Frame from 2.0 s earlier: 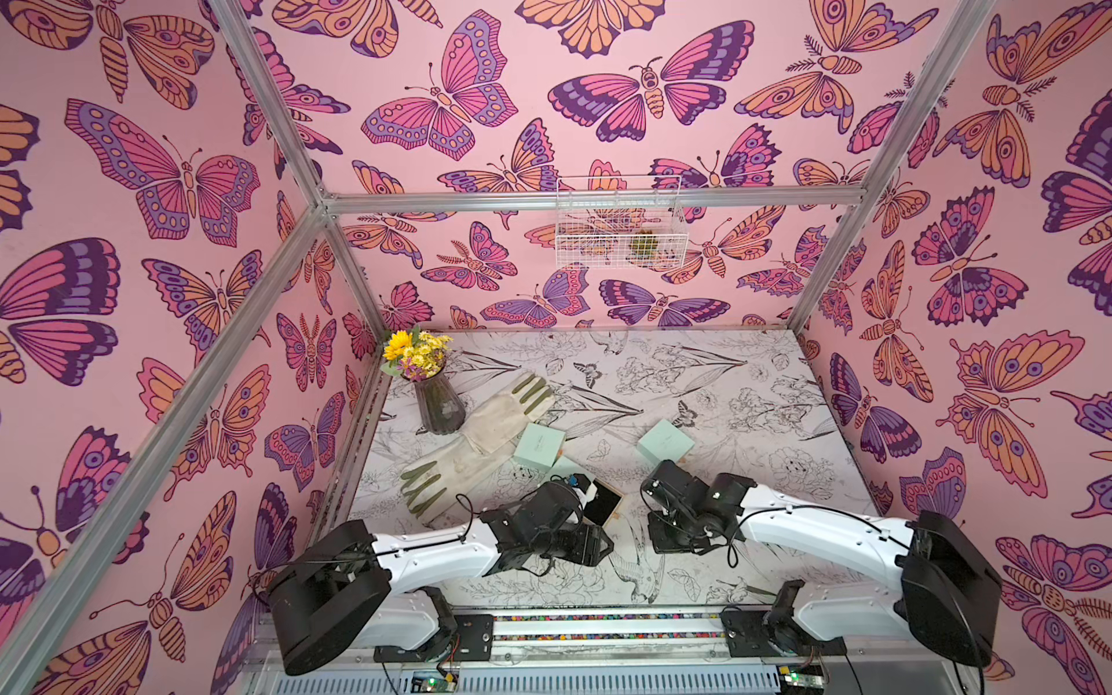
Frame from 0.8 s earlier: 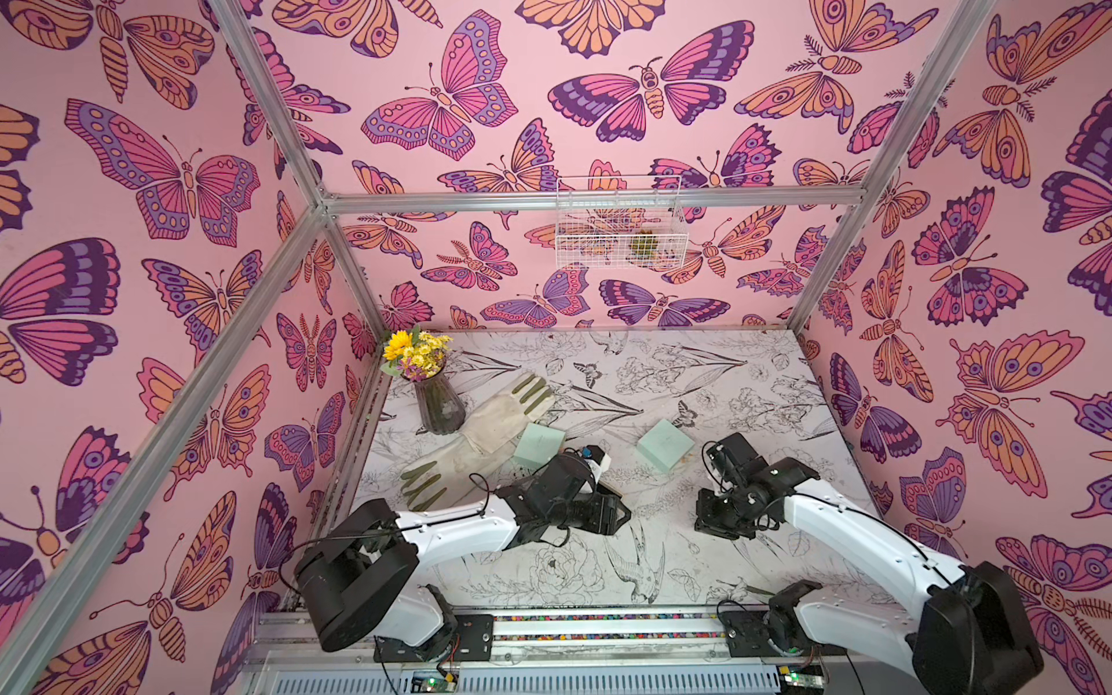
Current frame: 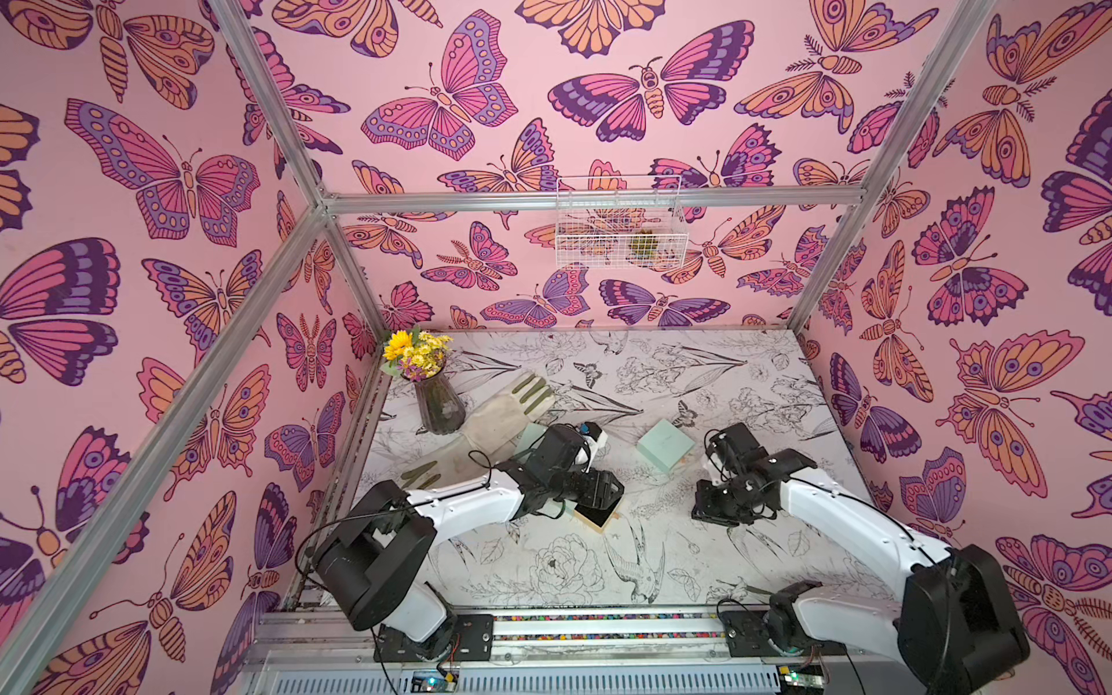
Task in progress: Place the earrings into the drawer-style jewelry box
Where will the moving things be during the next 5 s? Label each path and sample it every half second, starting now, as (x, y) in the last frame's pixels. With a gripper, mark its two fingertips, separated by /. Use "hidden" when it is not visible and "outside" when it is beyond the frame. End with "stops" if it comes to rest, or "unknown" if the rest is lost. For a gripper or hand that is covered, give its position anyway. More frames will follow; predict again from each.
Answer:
robot's left gripper: (601, 485)/(623, 491) (589, 488)/(610, 494) (587, 483)/(607, 488) (589, 484)/(609, 489) (589, 484)/(609, 489) (590, 484)/(609, 489) (590, 485)/(609, 489) (587, 477)/(606, 481) (570, 477)/(589, 477) stops
robot's right gripper: (691, 516)/(701, 518) (660, 506)/(669, 505) (647, 517)/(655, 514) (645, 521)/(651, 519) (644, 521)/(650, 519) (644, 520)/(648, 519) (645, 520)/(647, 520) (644, 512)/(644, 512) (618, 502)/(618, 502) (595, 502)/(595, 502) (588, 503)/(588, 503)

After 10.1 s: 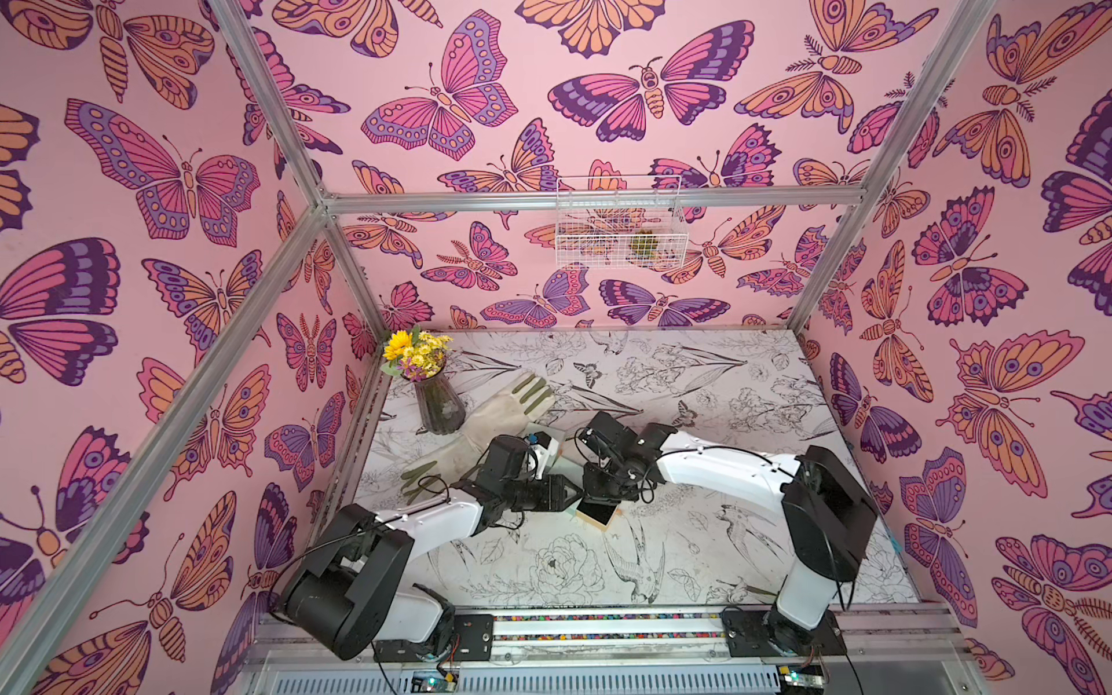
robot's left gripper: (567, 494)/(582, 494) (569, 496)/(584, 497) (570, 496)/(585, 496) (570, 495)/(585, 496) (570, 495)/(585, 496) (570, 495)/(586, 495) (571, 494)/(586, 495) (571, 494)/(586, 495) (570, 494)/(586, 495) (569, 493)/(585, 494) (539, 469)/(566, 468)
robot's right gripper: (591, 499)/(591, 499) (592, 509)/(592, 509) (588, 503)/(588, 503) (588, 504)/(588, 504) (593, 509)/(593, 509) (594, 508)/(594, 508) (595, 504)/(599, 505) (594, 497)/(596, 497) (593, 506)/(593, 506) (596, 502)/(597, 502) (628, 498)/(632, 499)

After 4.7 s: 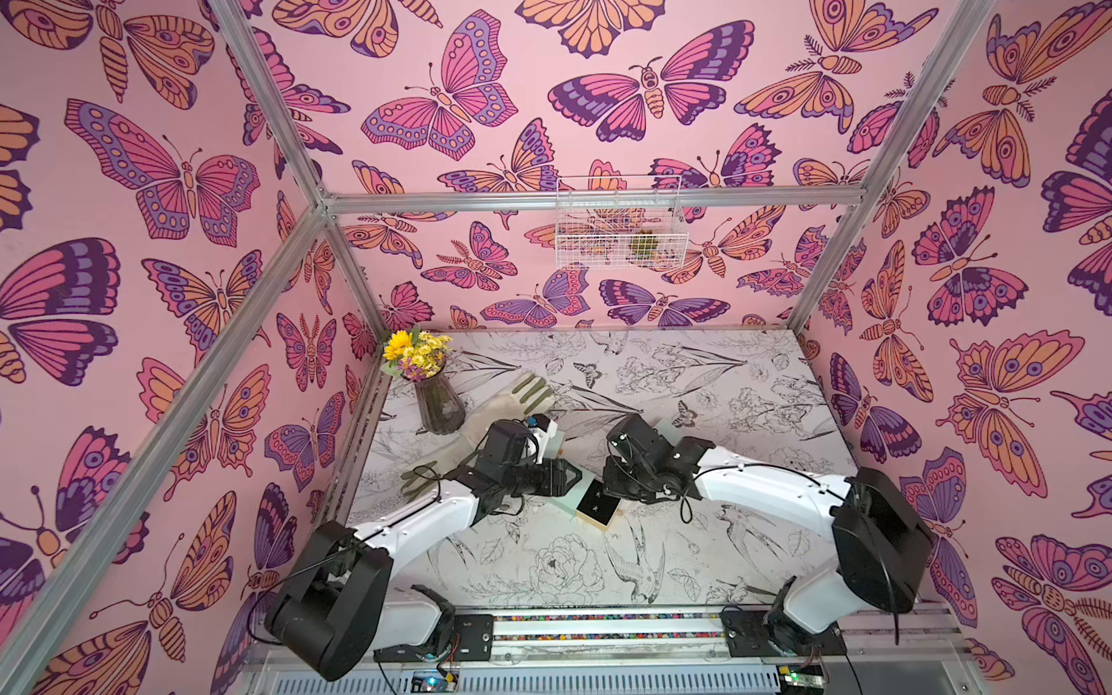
mint green drawer jewelry box: (584, 495) (584, 495) (581, 491) (589, 477) (589, 447) (588, 428) stops
mint green drawer jewelry box: (664, 447) (664, 447) (664, 447) (664, 447) (664, 447) (664, 447) (664, 447) (664, 447) (656, 452) (623, 477) (615, 483)
robot's left gripper: (562, 474)/(581, 475) (541, 477)/(566, 475) (556, 489)/(579, 488) (569, 476)/(592, 476) (579, 432)/(601, 431) (571, 410)/(601, 408) (571, 413)/(608, 417) (583, 445)/(622, 452) (566, 439)/(604, 442) (559, 458)/(597, 461) (582, 457)/(608, 460)
robot's right gripper: (604, 486)/(608, 487) (628, 505)/(633, 505) (607, 502)/(611, 502) (610, 493)/(614, 494) (608, 460)/(612, 461) (603, 437)/(615, 439) (661, 419)/(691, 425) (665, 424)/(691, 430) (652, 430)/(668, 432) (608, 463)/(622, 461) (637, 462)/(654, 459)

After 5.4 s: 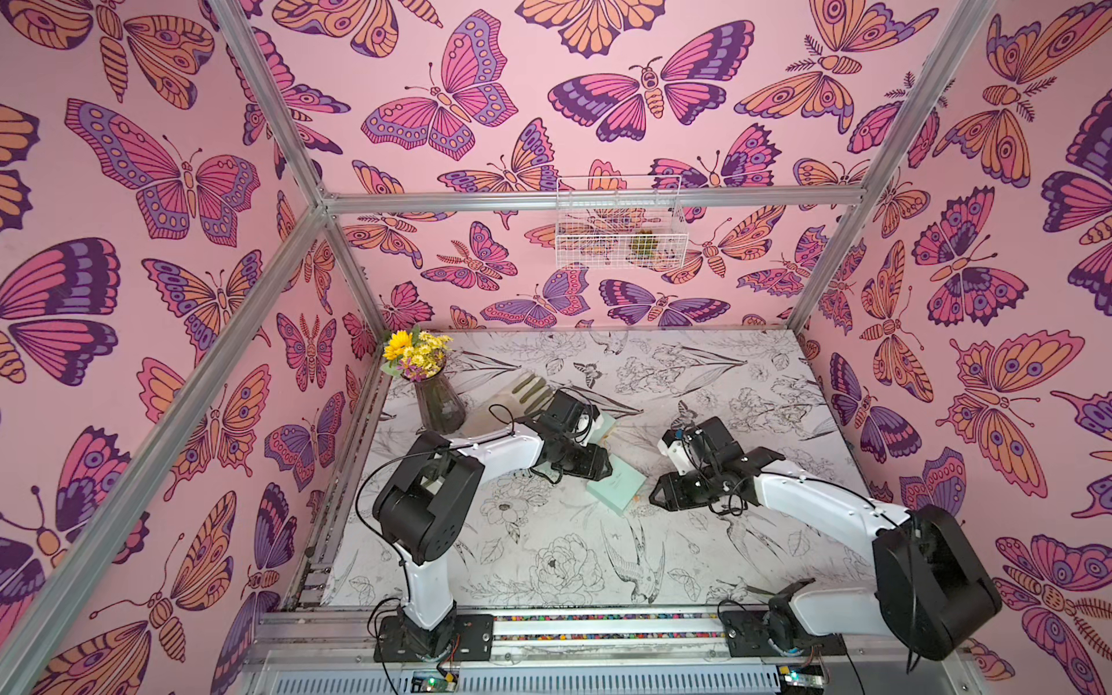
robot's left gripper: (591, 469)/(613, 473) (596, 473)/(613, 477) (598, 473)/(614, 477) (598, 473)/(614, 477) (593, 470)/(610, 473) (592, 469)/(609, 472) (588, 466)/(608, 470) (568, 431)/(608, 441) (565, 492)/(600, 501) (571, 508)/(601, 508) (561, 507)/(587, 502)
robot's right gripper: (650, 500)/(665, 498) (641, 506)/(653, 505) (632, 501)/(640, 500) (635, 499)/(635, 499) (654, 499)/(654, 499) (675, 512)/(675, 512) (677, 513)/(687, 513) (672, 501)/(707, 504) (652, 502)/(664, 500) (618, 531)/(623, 528) (614, 540)/(620, 536)

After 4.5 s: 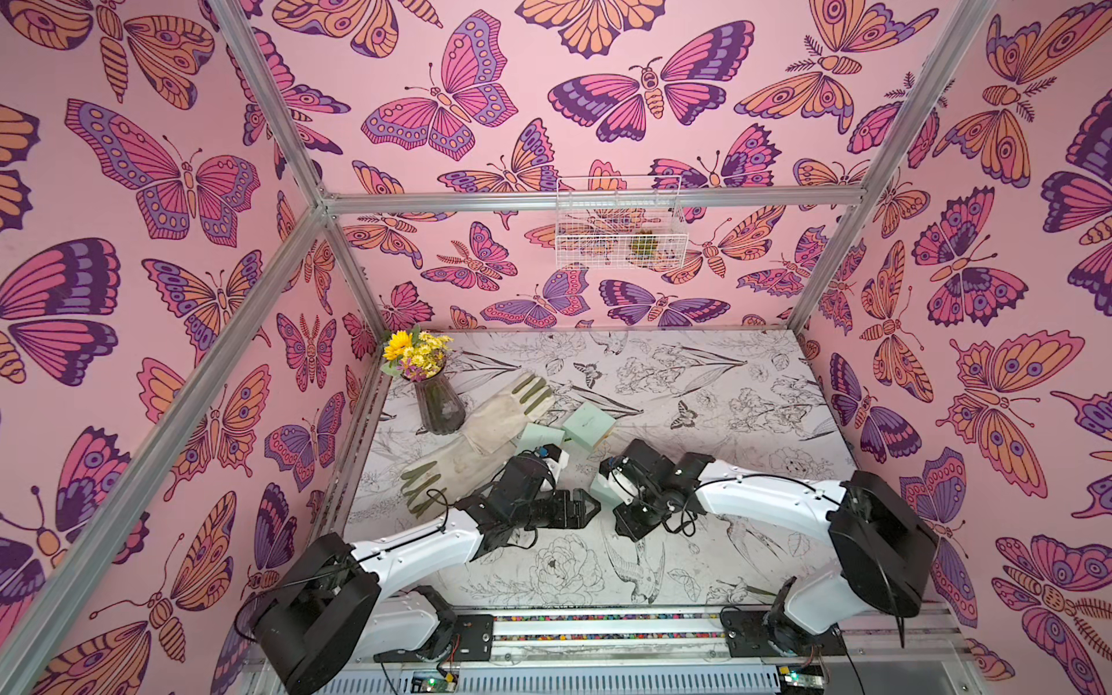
robot's left gripper: (570, 507)/(599, 506) (561, 506)/(587, 502) (562, 507)/(587, 503) (559, 505)/(584, 501) (520, 494)/(544, 484) (520, 507)/(543, 494) (520, 516)/(543, 502) (522, 515)/(544, 501) (523, 514)/(544, 502) (525, 513)/(546, 500) (515, 523)/(537, 510)
robot's right gripper: (617, 532)/(622, 529) (614, 540)/(620, 536) (616, 538)/(617, 538) (617, 529)/(617, 529) (567, 537)/(567, 537) (551, 533)/(551, 533) (555, 538)/(555, 538) (558, 538)/(558, 538) (557, 536)/(560, 536) (558, 534)/(562, 533) (557, 513)/(562, 511)

